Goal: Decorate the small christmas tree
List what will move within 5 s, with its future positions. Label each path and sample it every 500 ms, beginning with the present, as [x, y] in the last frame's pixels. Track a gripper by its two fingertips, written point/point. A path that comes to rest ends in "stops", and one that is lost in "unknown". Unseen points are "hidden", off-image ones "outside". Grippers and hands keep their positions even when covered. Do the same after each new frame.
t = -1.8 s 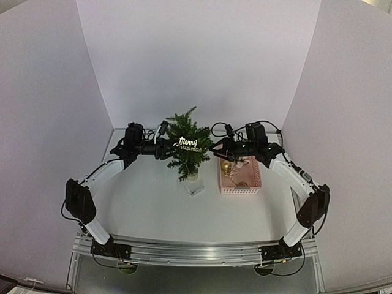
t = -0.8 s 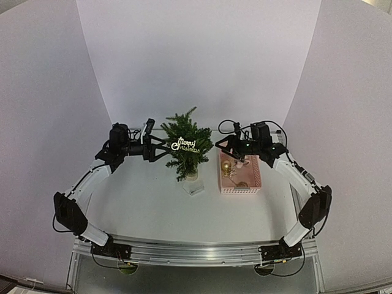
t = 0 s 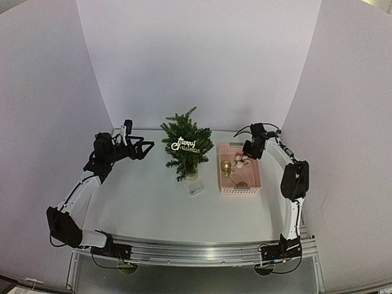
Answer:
white cotton sprig: [241, 161] [241, 161] [243, 162] [246, 156] [238, 131] [214, 113] [196, 122] [197, 125] stops
right gripper: [243, 153]/[247, 157] [241, 160]/[247, 162] [241, 162]/[246, 163] [245, 154]/[248, 156] [238, 129]/[240, 132] [214, 112]/[217, 116] [197, 122]/[200, 126] [196, 127]/[198, 131] [194, 130]/[197, 134] [195, 129]/[198, 135] [202, 126]/[205, 133]

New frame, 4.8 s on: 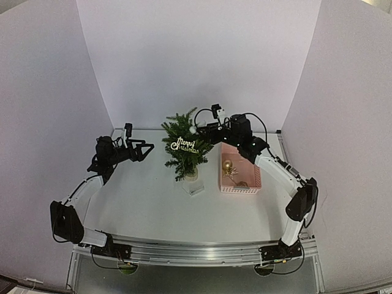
gold bauble: [227, 165] [227, 165] [227, 165] [227, 165] [227, 165] [227, 165] [227, 165] [227, 165] [234, 163] [230, 164] [212, 178]
left gripper: [146, 142]/[154, 145] [146, 141]/[154, 145] [146, 141]/[154, 145] [146, 142]/[154, 145] [146, 143]/[155, 146] [146, 144]/[156, 146] [146, 144]/[156, 146] [146, 144]/[156, 146] [147, 144]/[156, 147] [152, 147]/[157, 158] [165, 159]/[166, 173]
right gripper: [196, 129]/[198, 135] [210, 123]/[216, 130] [232, 119]/[239, 127] [232, 165]/[237, 167] [228, 170]/[233, 173] [227, 169]/[231, 171] [228, 169]/[230, 170] [229, 169]/[231, 170] [232, 159]/[234, 160] [231, 160]/[232, 161] [215, 175]/[216, 177]

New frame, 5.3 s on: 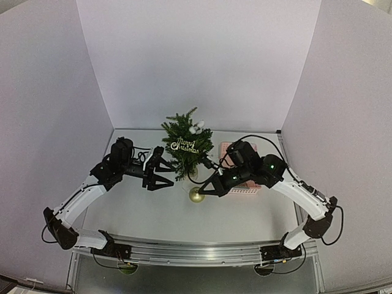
gold bauble: [197, 195] [178, 185] [180, 195] [177, 194] [175, 189] [175, 189] [175, 185] [177, 184] [185, 184] [193, 183] [194, 178]
left gripper: [176, 170]/[174, 184] [179, 179]/[175, 190] [176, 181]/[173, 190] [175, 182]/[173, 189] [175, 183]/[174, 184] [176, 181]/[175, 183] [176, 177]/[176, 179] [177, 176]/[177, 178] [185, 176]/[185, 178] [193, 175]/[193, 176] [194, 169]/[194, 171]
right gripper: [198, 191]/[198, 193] [176, 181]/[177, 183] [174, 184]/[174, 185] [173, 184]/[174, 186] [173, 183]/[174, 185] [175, 183]/[175, 185] [176, 178]/[177, 180] [180, 179]/[183, 181] [196, 181]/[202, 178] [211, 178]/[220, 172] [212, 176]/[221, 169]

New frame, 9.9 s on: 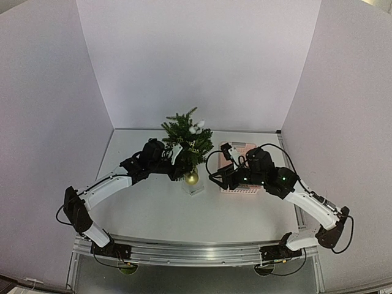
brown twine ball ornament: [242, 186] hidden hidden hidden [242, 186] [242, 186] [242, 186] [242, 186] [241, 175] [239, 159] [237, 141]
left gripper: [193, 168]/[193, 170] [193, 168]/[193, 170] [193, 168]/[193, 170] [189, 168]/[191, 173] [184, 166]/[188, 176] [168, 145]/[174, 155] [148, 132]/[157, 140] [142, 128]/[152, 135] stops
right gripper: [209, 176]/[218, 170] [202, 180]/[210, 175] [198, 182]/[206, 178] [216, 173]/[224, 173] [236, 164]/[243, 167] [239, 163]/[252, 166] [236, 178]/[249, 180] [236, 183]/[248, 185] [236, 175]/[246, 175] [235, 158]/[243, 156] [234, 141]/[240, 138]

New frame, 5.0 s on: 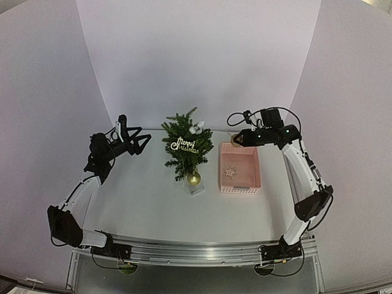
brown twine ball ornament: [236, 140] [225, 148] [222, 149] [221, 149] [221, 150] [219, 153] [216, 157] [218, 156] [224, 153] [229, 152] [230, 151]
left gripper: [141, 128]/[151, 135] [142, 128]/[151, 136] [143, 129]/[152, 137] [143, 129]/[152, 137] [144, 129]/[153, 137] [144, 129]/[153, 137] [144, 129]/[153, 137] [144, 130]/[153, 137] [151, 123]/[158, 133] [173, 125]/[177, 137] [204, 142]/[206, 154]
right gripper: [233, 140]/[240, 137] [221, 149]/[228, 144] [219, 149]/[226, 145] [218, 149]/[225, 145] [218, 150]/[224, 146] [216, 153]/[223, 149] [213, 157]/[220, 153] [215, 157]/[221, 152] [221, 155]/[228, 150] [226, 153]/[233, 149] [227, 153]/[234, 148]

